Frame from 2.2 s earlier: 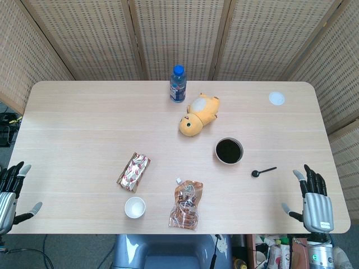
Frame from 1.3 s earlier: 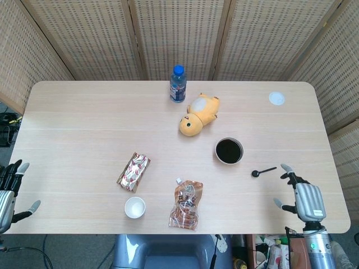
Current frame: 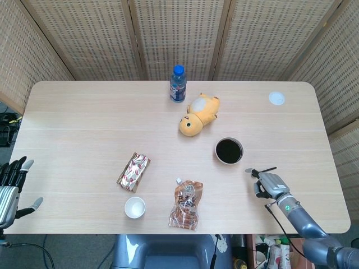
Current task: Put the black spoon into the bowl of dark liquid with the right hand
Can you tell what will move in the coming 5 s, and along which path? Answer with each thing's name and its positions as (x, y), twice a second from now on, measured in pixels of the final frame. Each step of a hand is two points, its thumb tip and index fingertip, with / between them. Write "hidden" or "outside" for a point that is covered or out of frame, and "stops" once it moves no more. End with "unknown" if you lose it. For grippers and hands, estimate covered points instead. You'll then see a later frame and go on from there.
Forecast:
black spoon: (264, 172) (264, 172) (266, 170) (269, 168) (271, 168) (270, 168) (268, 167) (270, 168) (269, 168) stops
left robot hand: (42, 198)/(33, 160) (43, 199)/(34, 161) (44, 198)/(35, 161) (45, 198)/(37, 160) (47, 198)/(39, 160) stops
right robot hand: (255, 184)/(246, 170) (258, 186)/(250, 173) (261, 187)/(252, 175) (266, 188)/(258, 176) (273, 188)/(265, 177) (276, 189)/(267, 178) (279, 190)/(271, 179) (283, 186)/(274, 177) (283, 182)/(274, 173) (283, 183)/(275, 174) (286, 186)/(278, 176)

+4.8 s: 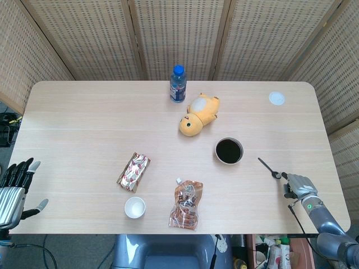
black spoon: (269, 168) (270, 175) (271, 178) stops
left robot hand: (47, 200)/(40, 162) (48, 200)/(41, 162) (48, 200)/(40, 162) (45, 201)/(37, 163) (39, 201)/(29, 164) (36, 202)/(26, 164) (37, 202)/(26, 165) (39, 202)/(29, 165) (39, 203)/(29, 165) (39, 203)/(29, 165) (36, 204)/(26, 166)
right robot hand: (284, 186)/(277, 176) (289, 186)/(281, 177) (288, 183)/(281, 173) (283, 184)/(279, 170) (273, 180)/(270, 168) (266, 181)/(265, 171) (266, 182)/(264, 175) (267, 184)/(264, 178) (265, 184)/(262, 179) (265, 184)/(261, 180) (263, 184)/(260, 180)

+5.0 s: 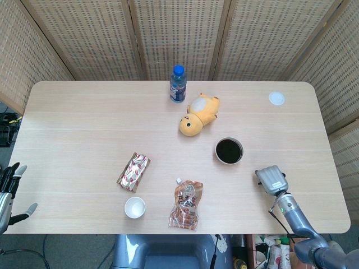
black spoon: (272, 179) (271, 177) (271, 177) (265, 178) (248, 170) (227, 157) (222, 153) (224, 154) (225, 151) (223, 155) (223, 152)
right robot hand: (263, 184)/(260, 180) (262, 184)/(260, 180) (262, 184)/(260, 180) (256, 180)/(254, 180) (240, 171)/(237, 170) (220, 159)/(217, 158) (216, 155)/(212, 154) (218, 156)/(216, 155) (219, 152)/(216, 150) (217, 158)/(215, 157) (217, 153)/(214, 152)

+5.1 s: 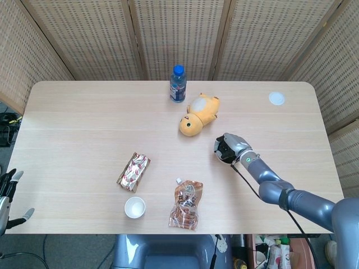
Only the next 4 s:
left robot hand: (34, 209)/(23, 171) (34, 209)/(24, 172) (34, 209)/(24, 172) (34, 209)/(23, 172) (34, 209)/(23, 172) (33, 210)/(22, 172) (32, 209)/(21, 172) (35, 207)/(25, 169) (40, 205)/(31, 167)
right robot hand: (217, 152)/(214, 151) (217, 158)/(214, 157) (218, 151)/(215, 150) (216, 154)/(213, 153) (220, 154)/(217, 152) (219, 157)/(216, 151) (220, 159)/(218, 147) (235, 157)/(236, 141) (261, 173)/(264, 148)

